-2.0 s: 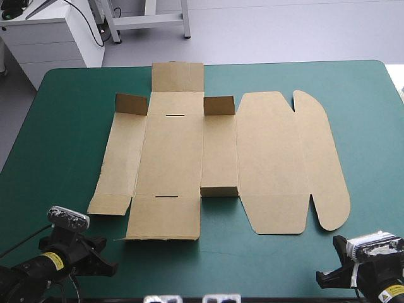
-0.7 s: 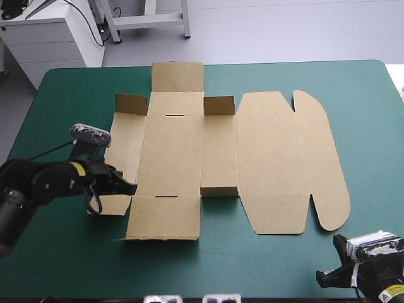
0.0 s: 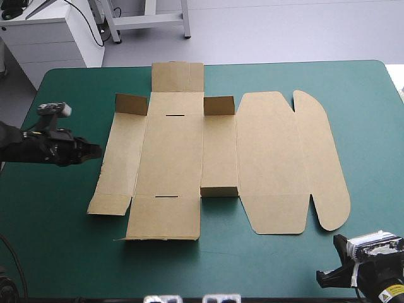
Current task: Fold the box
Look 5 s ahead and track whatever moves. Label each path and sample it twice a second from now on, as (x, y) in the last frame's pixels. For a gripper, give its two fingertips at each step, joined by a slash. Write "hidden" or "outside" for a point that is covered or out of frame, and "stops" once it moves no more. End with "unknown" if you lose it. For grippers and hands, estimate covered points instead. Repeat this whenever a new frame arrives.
brown cardboard box: (220, 157) (220, 157) (220, 157) (221, 156) (223, 156) (229, 156) (237, 155) (253, 166) (239, 185) (229, 196) (217, 201)
left gripper: (102, 153)/(99, 150) (60, 157)/(55, 145) (79, 163)/(64, 171) (117, 164)/(99, 179) (137, 168)/(130, 173) (138, 172)/(135, 173) (146, 145)/(144, 147) (163, 123)/(161, 122) (174, 112)/(173, 110) (179, 106)/(179, 107) (173, 113)/(173, 117)

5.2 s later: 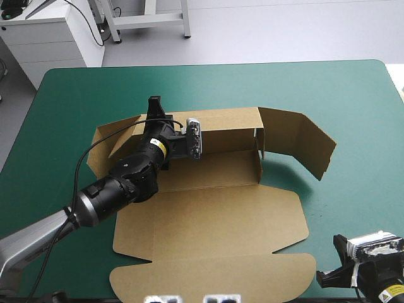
brown cardboard box: (211, 203) (210, 206) (209, 206) (208, 206) (208, 206) (207, 207) (204, 207) (201, 208) (196, 208) (188, 208) (186, 208)
right gripper: (335, 237)/(339, 235) (330, 231)/(334, 229) (322, 200)/(326, 197) (311, 139)/(313, 136) (296, 108)/(298, 105) (279, 122)/(281, 120) (271, 135)/(272, 133) (263, 148)/(264, 145) (253, 153)/(253, 150) (238, 158)/(239, 154) (228, 164)/(228, 161)

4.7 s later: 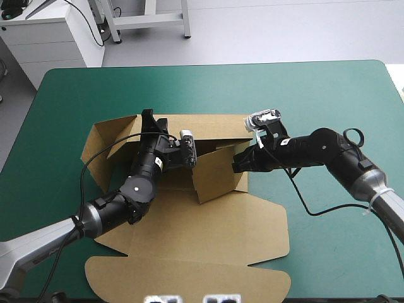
brown cardboard box: (186, 208) (186, 208) (188, 208) (193, 207) (200, 205) stops
right gripper: (234, 159)/(234, 156) (224, 167)/(225, 164) (221, 170)/(223, 167) (235, 162)/(246, 157) (268, 152)/(294, 145) (314, 134)/(340, 128) (305, 132)/(319, 124) (300, 115)/(305, 107) (280, 125)/(282, 120) (262, 148)/(263, 145) (260, 160)/(261, 156)

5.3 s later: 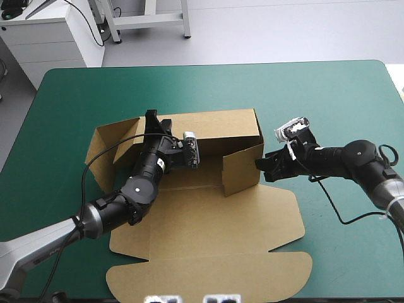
brown cardboard box: (200, 206) (200, 206) (198, 205) (199, 207) (198, 208) (203, 208) (222, 211) (227, 212) stops
left gripper: (169, 119)/(167, 124) (169, 119)/(167, 124) (167, 119)/(166, 123) (169, 119)/(168, 124) (170, 120)/(169, 125) (176, 122)/(175, 131) (205, 133)/(203, 155) (217, 147)/(218, 166) (154, 117)/(166, 139) (84, 107)/(91, 119) (70, 105)/(77, 116)
right gripper: (255, 164)/(256, 160) (253, 172)/(254, 168) (241, 168)/(242, 165) (234, 163)/(239, 160) (243, 151)/(255, 146) (250, 146)/(260, 142) (258, 141)/(263, 140) stops

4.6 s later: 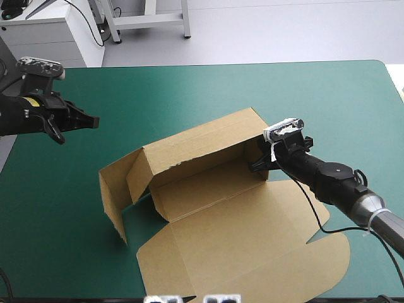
brown cardboard box: (227, 212) (229, 213) (231, 215) (233, 219) (239, 218) (235, 213) (234, 210) (233, 210) (238, 204) (250, 183) (252, 167)
left gripper: (75, 106)/(82, 116) (69, 104)/(76, 116) (66, 104)/(73, 116) (66, 104)/(73, 116) (67, 104)/(74, 116) (67, 104)/(74, 116) (62, 106)/(70, 118) (58, 109)/(66, 121) (53, 112)/(60, 122) (52, 122)/(55, 126) (106, 130)/(107, 132)
right gripper: (258, 141)/(262, 140) (257, 141)/(262, 139) (258, 142)/(263, 139) (263, 144)/(267, 141) (268, 144)/(273, 142) (266, 143)/(271, 141) (265, 147)/(278, 143) (265, 154)/(284, 147) (274, 150)/(281, 148) (295, 125)/(300, 123) (311, 108)/(316, 105)

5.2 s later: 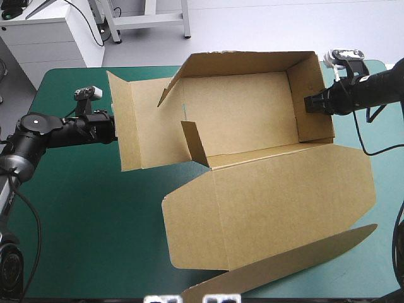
brown cardboard box: (252, 167) (254, 167) (254, 169) (244, 165) (240, 166) (227, 164) (213, 162) (210, 161) (222, 191) (222, 198) (222, 202)
left gripper: (138, 128)/(138, 131) (156, 119)/(156, 122) (163, 117)/(163, 120) (170, 112)/(170, 116) (172, 113)/(171, 117) (168, 105)/(159, 108) (164, 97)/(146, 99) (152, 100)/(148, 100) (169, 132)/(165, 132) (173, 148)/(168, 147) (175, 156)/(169, 155)
right gripper: (311, 108)/(316, 105) (312, 108)/(316, 105) (298, 109)/(303, 106) (284, 105)/(288, 102) (275, 104)/(280, 101) (270, 102)/(275, 100) (265, 101)/(270, 100) (265, 104)/(270, 103) (271, 137)/(275, 136) (266, 147)/(271, 146) (263, 152)/(269, 151)

